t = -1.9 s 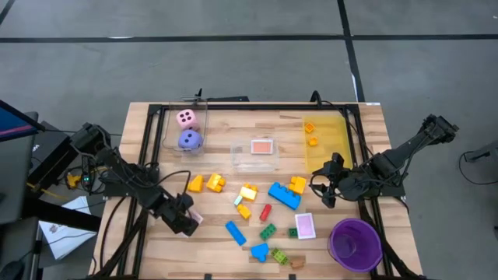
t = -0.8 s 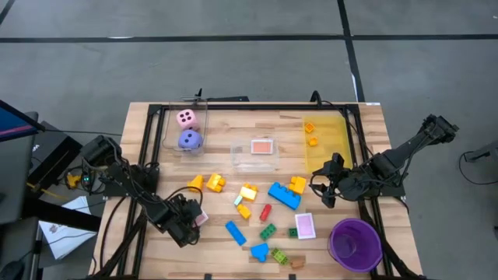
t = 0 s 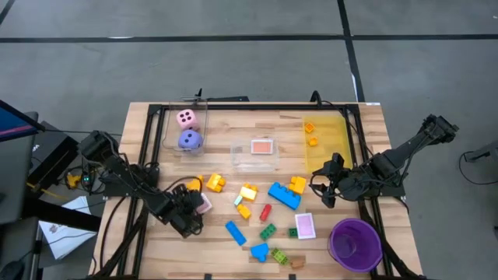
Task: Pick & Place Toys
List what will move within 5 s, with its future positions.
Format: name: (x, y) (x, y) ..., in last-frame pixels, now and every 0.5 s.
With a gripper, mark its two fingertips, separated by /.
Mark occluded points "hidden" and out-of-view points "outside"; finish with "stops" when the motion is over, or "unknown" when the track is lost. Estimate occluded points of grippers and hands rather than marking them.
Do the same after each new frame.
pink card deck: (202, 204) (219, 204) (227, 211) (228, 210) (229, 208) (230, 212) (235, 208) (242, 203) (256, 190) (262, 158) (259, 145)
robot's left gripper: (196, 199)/(202, 213) (218, 200)/(221, 215) (227, 207)/(229, 221) (227, 206)/(230, 219) (228, 206)/(231, 219) (231, 206)/(235, 218) (232, 205)/(236, 217) (225, 197)/(227, 211) (212, 170)/(214, 185) (218, 154)/(222, 173) (226, 155)/(231, 174)
robot's right gripper: (309, 185)/(313, 174) (302, 190)/(304, 178) (271, 209)/(269, 196) (245, 220)/(241, 208) (235, 221)/(230, 210) (235, 216)/(230, 206) (234, 213)/(231, 208) (241, 203)/(240, 200) (260, 191)/(260, 188) (267, 157)/(267, 153) (259, 150)/(259, 147)

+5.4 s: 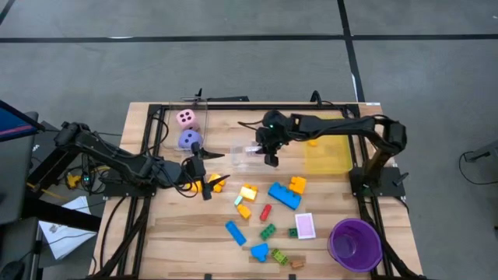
robot's left gripper: (225, 155)/(230, 174) (225, 156)/(230, 175) (225, 156)/(230, 175) (225, 156)/(230, 175) (225, 156)/(230, 175) (225, 156)/(230, 175) (225, 156)/(230, 175) (225, 156)/(230, 175) (214, 145)/(224, 160) (194, 162)/(204, 174) (192, 172)/(203, 183)
robot's right gripper: (257, 153)/(257, 150) (260, 155)/(260, 152) (263, 157)/(263, 154) (263, 155)/(263, 149) (263, 153)/(264, 144) (276, 176)/(275, 166) (293, 197)/(294, 185) (298, 196)/(299, 183) stops

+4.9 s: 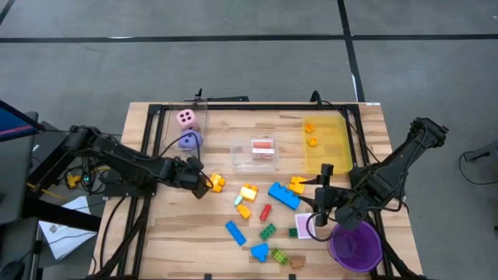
yellow sloped block: hidden hidden hidden hidden (209, 191) (236, 208) (253, 222) (246, 227) stops
large yellow block: (216, 183) (216, 183) (216, 183) (216, 183) (224, 186) (225, 186) (225, 186) (225, 186) (225, 186) (221, 186) (216, 186)
red brick: (265, 212) (265, 212) (265, 212) (265, 212) (265, 212) (266, 211) (271, 212) (278, 213) stops
robot's left gripper: (193, 172)/(203, 183) (192, 175)/(202, 186) (189, 180)/(200, 190) (189, 181)/(197, 190) (202, 184)/(208, 196) (224, 197)/(223, 211) (234, 200)/(233, 205) (230, 183)/(231, 194) (230, 176)/(233, 193) (222, 182)/(226, 195) (226, 178)/(228, 193)
robot's right gripper: (298, 195)/(299, 183) (298, 195)/(300, 183) (299, 194)/(300, 182) (298, 195)/(300, 182) (295, 198)/(296, 186) (271, 223)/(269, 212) (266, 229)/(263, 218) (274, 234)/(271, 222) stops

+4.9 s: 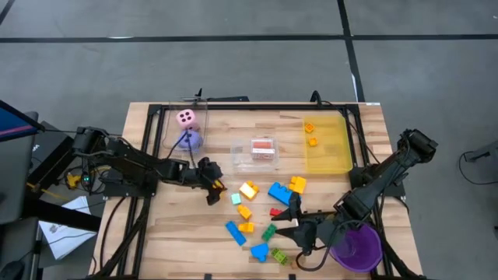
large yellow block: (216, 185) (216, 189) (215, 186) (216, 192) (218, 195) (217, 196) (214, 197) (208, 198) stops
robot's left gripper: (223, 176)/(226, 190) (223, 183)/(220, 199) (219, 179)/(213, 195) (220, 180)/(215, 195) (229, 196)/(225, 213) (218, 195)/(218, 211) (214, 201)/(220, 213) (203, 202)/(203, 218) (198, 188)/(199, 204) (195, 186)/(202, 201) (193, 187)/(205, 198)

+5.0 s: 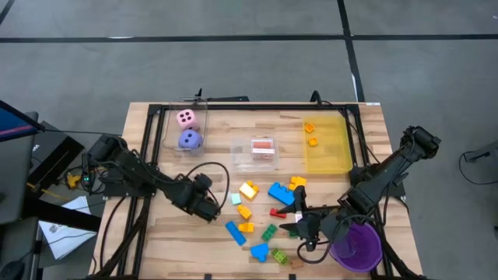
large yellow block: (205, 199) (205, 198) (205, 198) (209, 199) (214, 200) (223, 203) (231, 213) (238, 220) (241, 221) (240, 224) (239, 227)
robot's left gripper: (193, 187)/(205, 198) (191, 192)/(205, 204) (190, 196)/(204, 208) (193, 195)/(202, 204) (201, 196)/(209, 206) (225, 201)/(226, 214) (232, 213)/(230, 227) (243, 220)/(239, 233) (244, 219)/(240, 232) (240, 227)/(235, 240) (240, 227)/(235, 240)
robot's right gripper: (279, 225)/(276, 213) (280, 225)/(277, 213) (280, 225)/(277, 212) (281, 223)/(278, 211) (291, 227)/(288, 214) (281, 230)/(277, 218) (263, 227)/(259, 212) (261, 236)/(254, 221) (245, 234)/(238, 220) (243, 233)/(234, 221) (242, 233)/(234, 221)

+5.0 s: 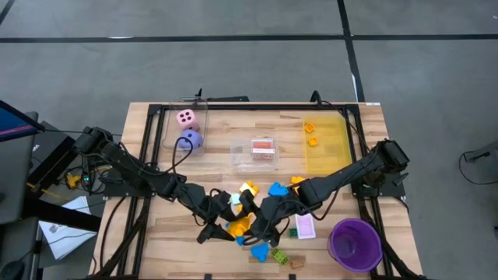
large yellow block: (239, 227) (239, 227) (239, 226) (250, 219) (277, 201) (306, 154) hidden hidden (311, 128) stops
robot's left gripper: (240, 227)/(235, 240) (241, 227)/(235, 240) (240, 227)/(234, 240) (240, 214)/(235, 231) (241, 214)/(234, 231) (253, 188)/(249, 207) (256, 179)/(253, 198) (255, 180)/(253, 199) (255, 180)/(253, 199) (253, 177)/(251, 196) (251, 176)/(249, 195)
robot's right gripper: (242, 233)/(234, 221) (242, 233)/(233, 221) (240, 230)/(235, 224) (247, 224)/(243, 217) (279, 202)/(277, 194) (305, 158)/(309, 152) (320, 132)/(326, 129) (317, 120)/(323, 117) (313, 122)/(319, 120) (314, 128)/(320, 127) (313, 126)/(320, 126)

